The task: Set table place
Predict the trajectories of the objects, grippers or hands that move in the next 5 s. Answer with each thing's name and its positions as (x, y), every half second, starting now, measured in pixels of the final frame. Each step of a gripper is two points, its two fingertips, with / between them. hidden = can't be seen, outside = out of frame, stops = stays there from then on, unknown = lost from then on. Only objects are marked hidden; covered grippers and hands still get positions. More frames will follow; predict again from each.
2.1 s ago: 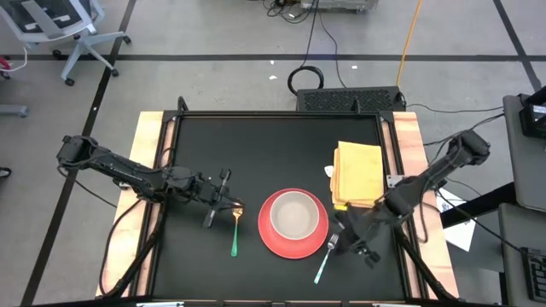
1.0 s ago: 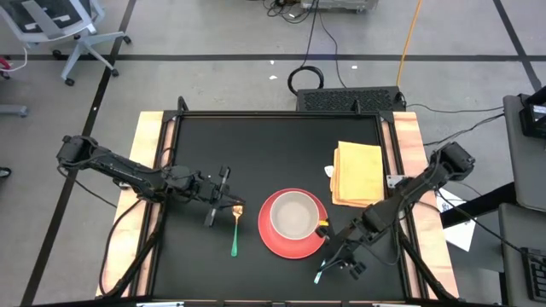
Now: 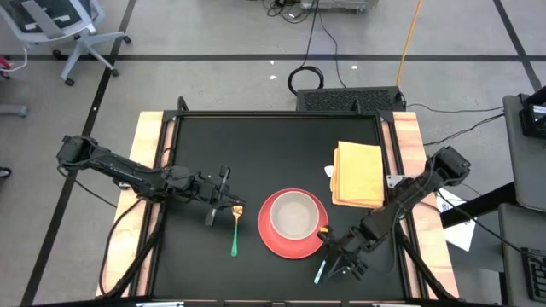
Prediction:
fork with light blue handle: (326, 258) (326, 258) (326, 258) (326, 258) (326, 258) (326, 259) (326, 259) (325, 259) (319, 246) (313, 225) (307, 206)
right gripper: (318, 281)/(325, 284) (315, 278)/(326, 284) (313, 279)/(322, 284) (311, 282)/(320, 287) (311, 283)/(317, 287) (311, 283)/(315, 285) (310, 282)/(314, 285) (310, 282)/(313, 286) (307, 256)/(310, 259) (305, 227)/(307, 230) (302, 206)/(303, 209)

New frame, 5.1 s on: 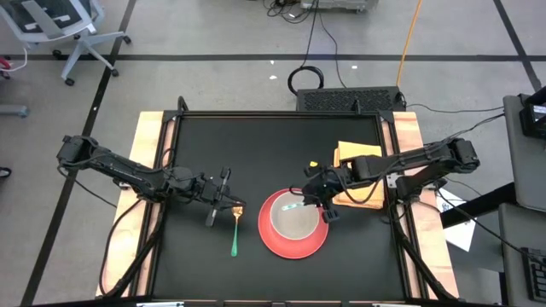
fork with light blue handle: (305, 203) (300, 188) (300, 156) (294, 156) (284, 156) (279, 157) (277, 163) (276, 165) (279, 163) stops
right gripper: (302, 202)/(303, 206) (299, 187)/(299, 190) (299, 154)/(299, 158) (293, 154)/(292, 158) (283, 154)/(283, 157) (277, 156)/(277, 159) (275, 161)/(276, 165) (275, 164)/(276, 168) (278, 162)/(278, 166) stops

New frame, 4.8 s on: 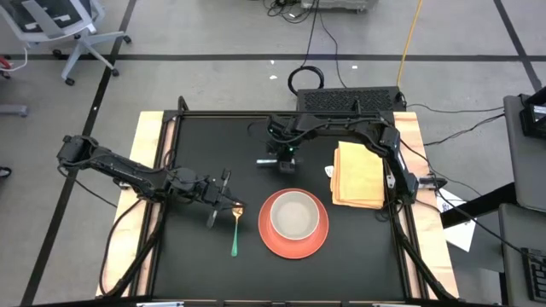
left gripper: (246, 206)/(247, 205) (246, 206)/(247, 205) (246, 206)/(247, 205) (246, 206)/(247, 205) (246, 206)/(247, 205) (246, 206)/(247, 205) (246, 206)/(247, 205) (246, 206)/(247, 205) (246, 206)/(247, 205) (247, 195)/(247, 193) (249, 186)/(249, 184)
right gripper: (279, 159)/(279, 164) (280, 162)/(280, 165) (281, 162)/(281, 166) (281, 163)/(281, 167) (281, 162)/(281, 168) (281, 161)/(281, 169) (284, 162)/(285, 170) (288, 164)/(290, 171) (293, 165)/(295, 172) (314, 175)/(315, 177) (317, 177)/(317, 179)

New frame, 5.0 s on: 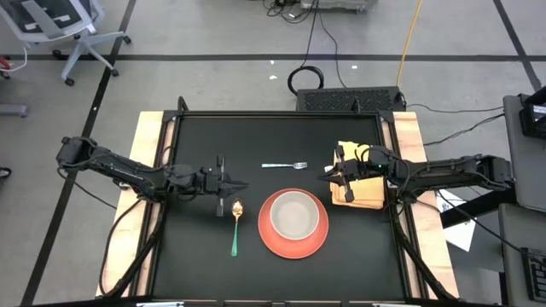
left gripper: (249, 186)/(249, 184) (250, 186)/(250, 184) (250, 186)/(250, 184) (250, 186)/(250, 184) (249, 171)/(248, 169) (248, 157)/(248, 155) (251, 148)/(251, 146) (251, 136)/(251, 134) (252, 139)/(252, 136) (265, 142)/(265, 140) (279, 149)/(279, 146)

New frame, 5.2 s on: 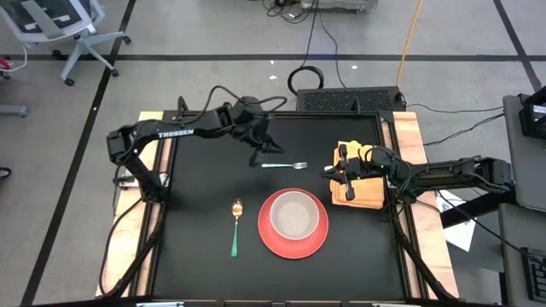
left gripper: (284, 153)/(284, 150) (282, 148)/(282, 146) (281, 149)/(281, 146) (279, 153)/(280, 144) (278, 156)/(280, 142) (279, 161)/(281, 146) (280, 167)/(282, 150) (281, 172)/(282, 154) stops

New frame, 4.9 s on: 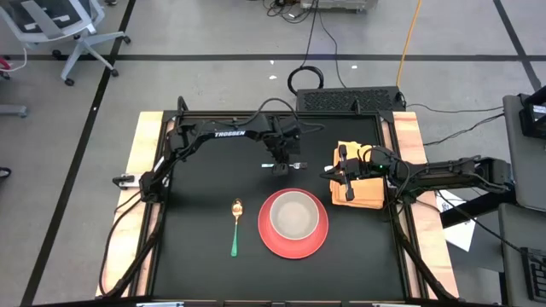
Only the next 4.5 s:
fork with light blue handle: (285, 165) (285, 165) (285, 165) (285, 166) (285, 167) (285, 164) (287, 161) (290, 168) (293, 173) (281, 168)
left gripper: (281, 171)/(282, 156) (279, 172)/(281, 159) (279, 172)/(280, 161) (279, 170)/(280, 163) (279, 169)/(280, 165) (279, 165)/(280, 162) (281, 163)/(282, 159) (285, 170)/(285, 166) (288, 176)/(288, 171) (276, 171)/(276, 167)

